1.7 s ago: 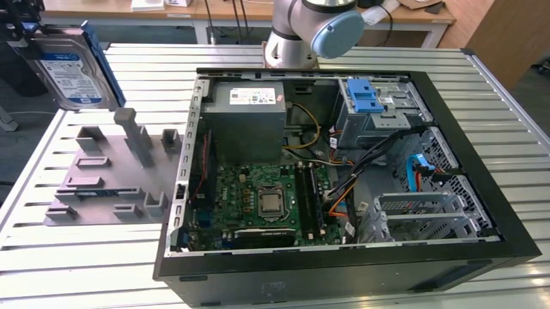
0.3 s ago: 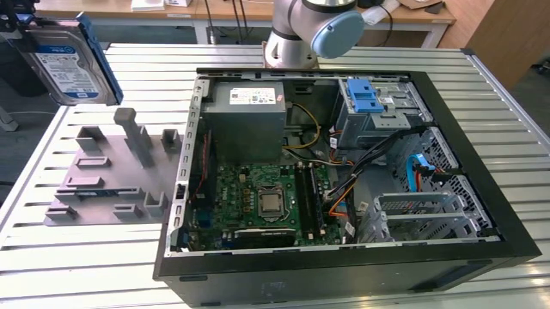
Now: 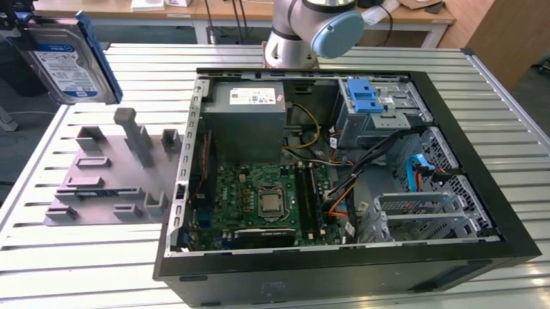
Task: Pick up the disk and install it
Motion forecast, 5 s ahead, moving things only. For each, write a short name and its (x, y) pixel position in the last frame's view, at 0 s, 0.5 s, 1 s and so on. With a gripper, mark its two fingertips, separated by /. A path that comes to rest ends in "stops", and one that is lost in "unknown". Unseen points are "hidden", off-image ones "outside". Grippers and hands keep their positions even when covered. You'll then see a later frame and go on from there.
hard disk in blue caddy: (69, 61) (67, 58) (65, 56) (64, 53) (62, 51) (60, 48) (59, 45) (57, 42) (55, 39) (54, 37) (52, 34)
black robot gripper: (26, 49)/(31, 44) (24, 46)/(29, 41) (22, 43)/(27, 38) (20, 40)/(25, 35) (18, 37)/(23, 32) (15, 34)/(20, 29) (13, 31)/(18, 25) (10, 27)/(15, 22) (8, 24)/(13, 19) (6, 21)/(11, 16) (4, 18)/(9, 12)

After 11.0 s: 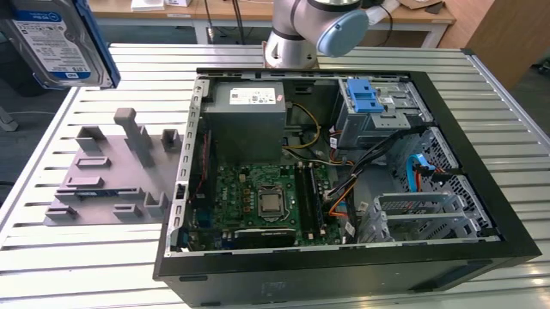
hard disk in blue caddy: (55, 37) (58, 38) (61, 39) (64, 40) (68, 42) (72, 44) (79, 45) (87, 46) (96, 46) (102, 47) (107, 49)
black robot gripper: (4, 19)/(9, 14) (7, 20)/(13, 15) (11, 21)/(16, 16) (14, 22)/(19, 17) (18, 24)/(23, 19) (22, 27)/(27, 21) (30, 28)/(35, 23) (40, 29)/(45, 24) (50, 30)/(55, 25) (58, 31)/(63, 26) (63, 33)/(68, 28)

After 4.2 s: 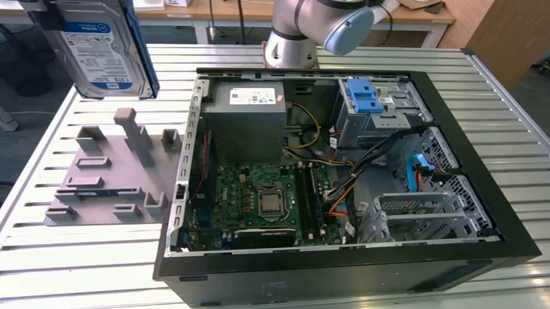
hard disk in blue caddy: (99, 46) (104, 48) (108, 51) (110, 53) (116, 55) (121, 57) (128, 59) (137, 60) (146, 61) (156, 61) (166, 61)
black robot gripper: (54, 30)/(59, 25) (60, 32)/(65, 27) (64, 34)/(69, 29) (66, 37)/(71, 32) (72, 39)/(77, 34) (78, 41)/(83, 36) (86, 43)/(90, 37) (96, 44)/(100, 39) (105, 45)/(110, 40) (116, 45)/(120, 40) (128, 45)/(131, 40)

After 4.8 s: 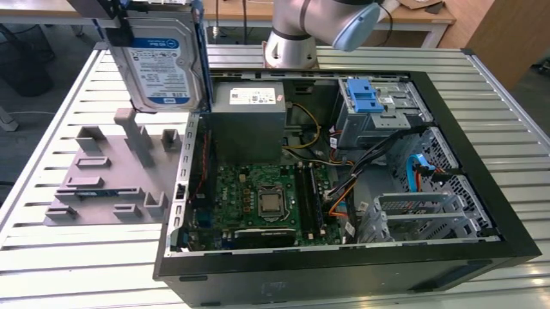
hard disk in blue caddy: (162, 61) (172, 61) (183, 61) (194, 60) (203, 60) (213, 60) (223, 60) (233, 60) (243, 60) (253, 60) (264, 60)
black robot gripper: (123, 45)/(126, 40) (135, 45)/(139, 40) (148, 45)/(151, 40) (159, 45)/(162, 40) (171, 45)/(173, 40) (181, 45)/(183, 40) (192, 45)/(194, 40) (203, 45)/(205, 40) (214, 45)/(215, 40) (225, 45)/(226, 40) (237, 46)/(238, 41)

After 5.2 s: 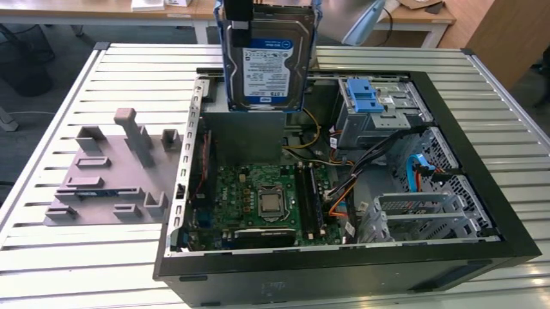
hard disk in blue caddy: (268, 60) (283, 61) (296, 61) (306, 62) (316, 63) (319, 65) (321, 66) stops
black robot gripper: (242, 46)/(242, 41) (259, 46)/(259, 41) (273, 47)/(273, 42) (284, 48)/(283, 43) (294, 50)/(294, 44) (298, 51)/(297, 46) (300, 52)/(299, 47) stops

